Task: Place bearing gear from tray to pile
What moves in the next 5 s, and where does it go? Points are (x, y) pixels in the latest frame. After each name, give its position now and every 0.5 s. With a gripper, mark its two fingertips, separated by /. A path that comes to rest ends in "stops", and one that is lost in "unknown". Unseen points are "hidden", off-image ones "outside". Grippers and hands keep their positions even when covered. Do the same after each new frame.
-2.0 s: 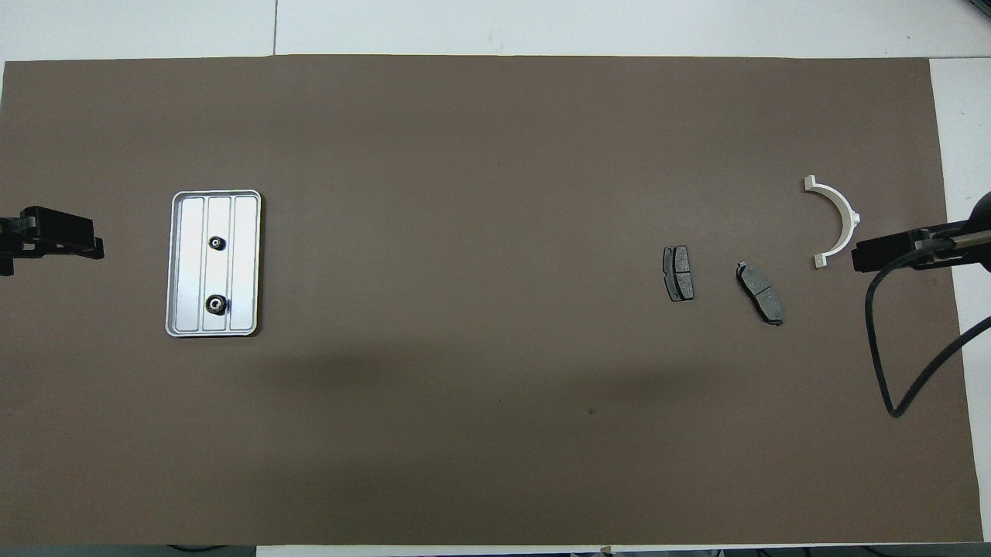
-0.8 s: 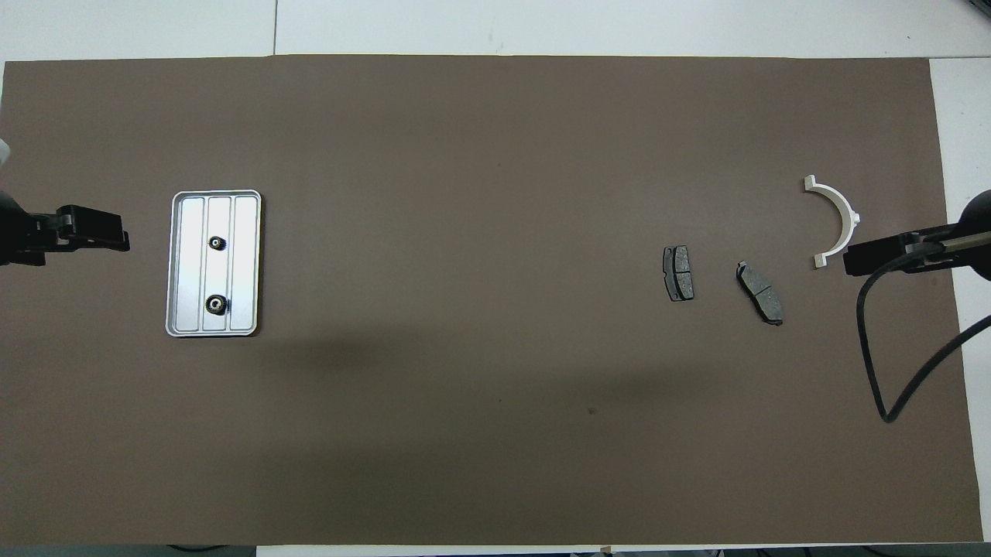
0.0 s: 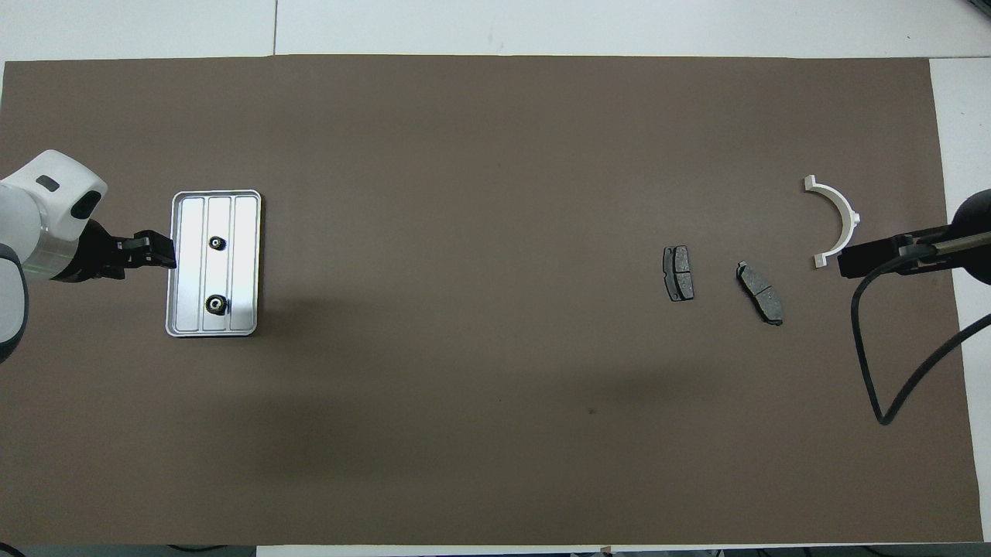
larger black bearing gear: (217, 305) (217, 305) (217, 305) (217, 305) (217, 305) (217, 305) (220, 297) (235, 275) hidden hidden hidden
robot's left gripper: (170, 265)/(130, 274) (204, 286)/(168, 294) (221, 290)/(186, 300) (231, 292)/(198, 300) (231, 291)/(198, 300) (229, 294)/(205, 300) (227, 288)/(207, 294) (334, 245)/(315, 256) (476, 263)/(459, 275) (474, 277)/(458, 288) (477, 281)/(457, 294)
robot's right gripper: (934, 252)/(845, 265) (934, 252)/(845, 265) (933, 256)/(845, 268) (909, 256)/(821, 272) (775, 269)/(692, 270) (690, 275)/(621, 256) (651, 279)/(589, 255) (651, 279)/(589, 255) (651, 279)/(589, 255) (706, 246)/(642, 228) (701, 246)/(637, 229)

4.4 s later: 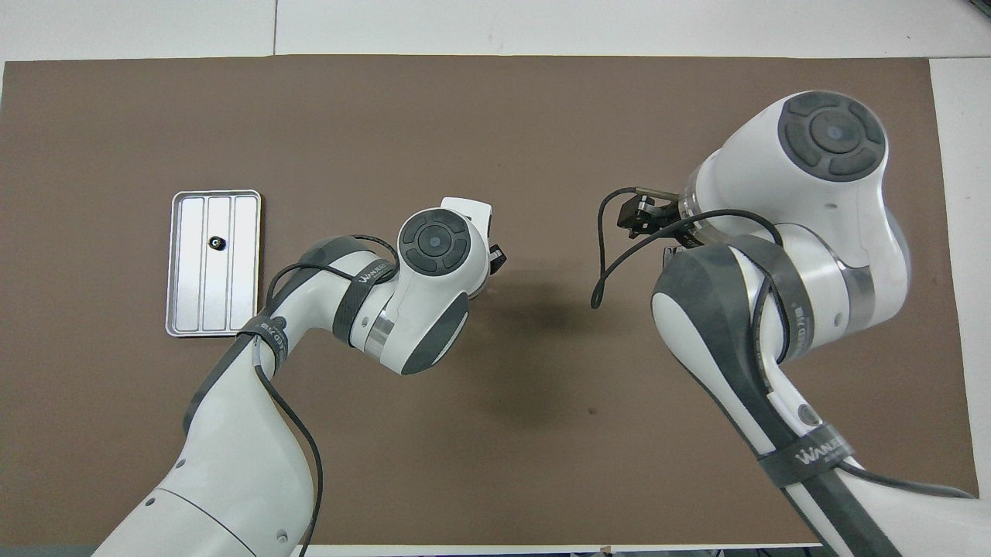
robot's left gripper: (474, 276)/(458, 287) (477, 281)/(459, 294) (431, 252)/(381, 280) (275, 231)/(220, 249) (229, 218)/(188, 228) (218, 227)/(184, 234) (226, 238)/(193, 245) (225, 238)/(194, 244) (224, 237)/(196, 243) (223, 237)/(201, 241) (219, 238)/(205, 241)
robot's right gripper: (696, 252)/(631, 233) (701, 246)/(637, 229) (699, 247)/(636, 227) (606, 280)/(551, 247) (538, 290)/(490, 255) (505, 287)/(462, 255) (495, 289)/(452, 257) (491, 305)/(448, 276) (492, 307)/(453, 280) (486, 301)/(462, 284) (488, 294)/(472, 283)

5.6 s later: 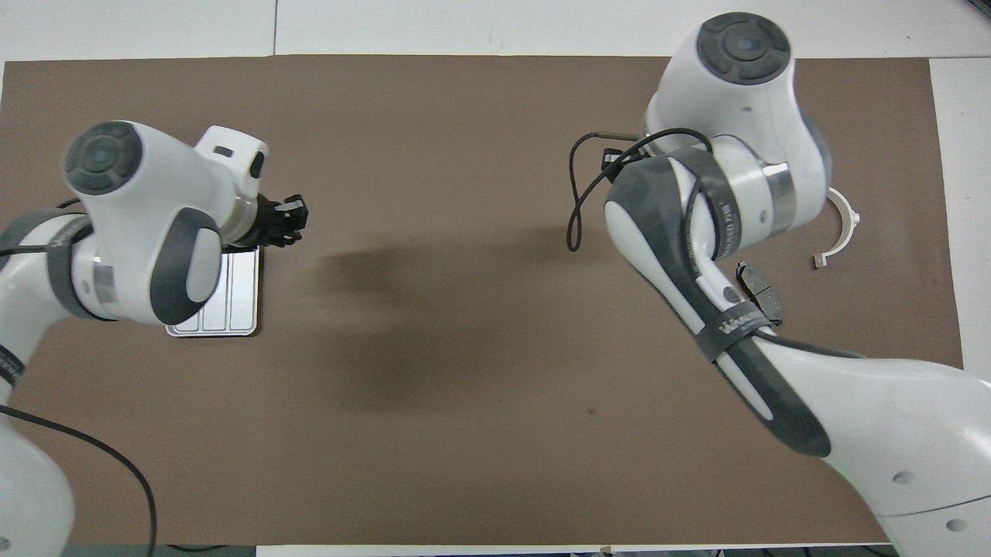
smaller black bearing gear: (290, 237) hidden hidden hidden (457, 272) (457, 272) (457, 272) hidden hidden hidden hidden
robot's left gripper: (291, 231)/(278, 237) (464, 262)/(451, 269) (463, 256)/(452, 263) (460, 263)/(449, 271) (440, 233)/(398, 262) (233, 222)/(165, 257) (161, 257)/(84, 286) (153, 253)/(77, 280) (159, 253)/(84, 278) (160, 254)/(83, 279) (148, 258)/(67, 278)
robot's right gripper: (642, 196)/(620, 192) (723, 178)/(702, 178) (708, 187)/(688, 187) (707, 184)/(688, 184) (718, 190)/(666, 189) (617, 233)/(560, 211) (537, 283)/(486, 253) (505, 285)/(458, 258) (487, 282)/(440, 257) (486, 276)/(440, 253) (481, 269)/(439, 248)

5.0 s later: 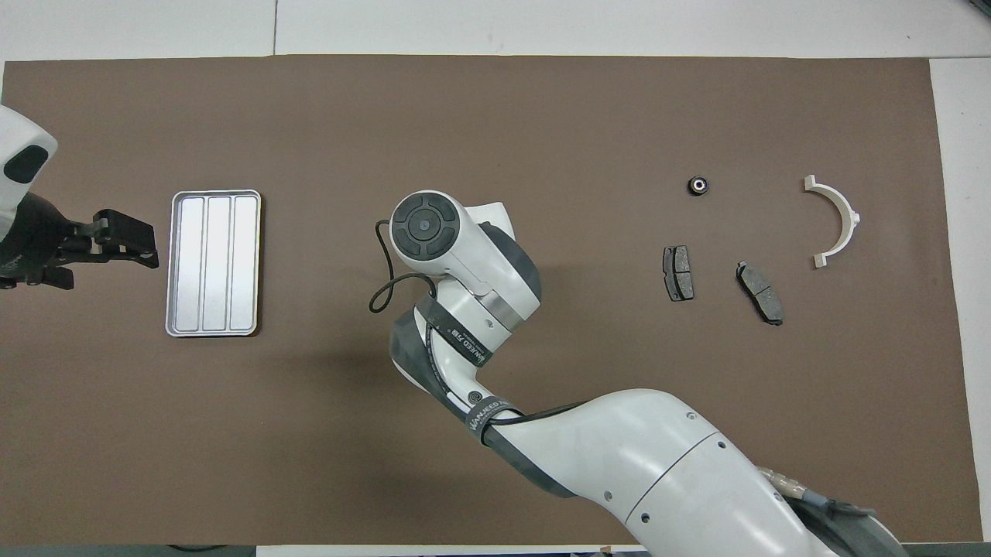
robot's left gripper: (148, 258)/(67, 278) (146, 257)/(65, 278) (143, 242)/(62, 253) stops
robot's right gripper: (481, 270)/(439, 248) (480, 274)/(443, 255) (472, 273)/(447, 259) (466, 271)/(455, 264) (585, 198)/(571, 195) (728, 160)/(714, 161) (763, 171)/(750, 174) (761, 172)/(742, 176) (816, 163)/(752, 177) (898, 175)/(813, 196) (934, 214)/(841, 236)

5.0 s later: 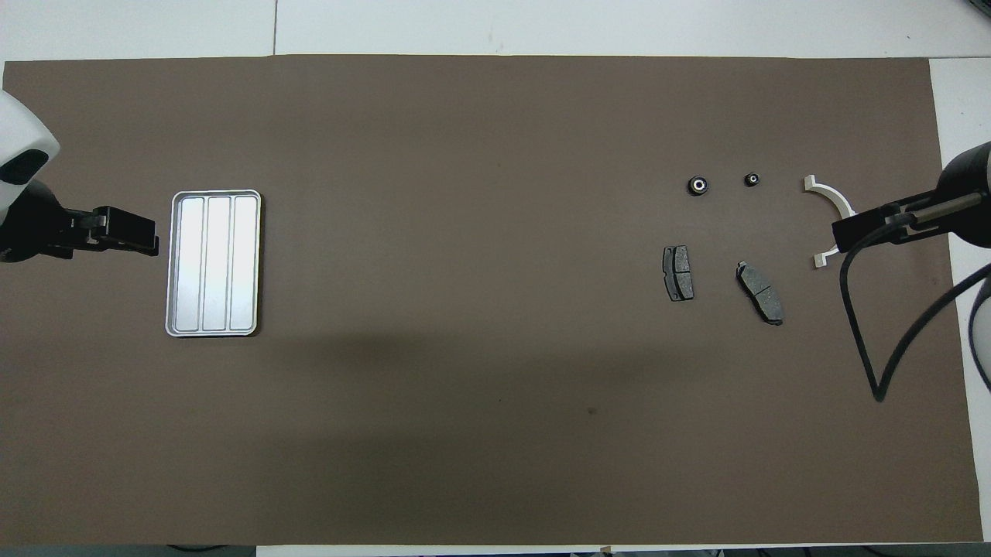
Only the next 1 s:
robot's right gripper: (936, 216)/(842, 238) (959, 231)/(868, 247) (946, 242)/(857, 254)

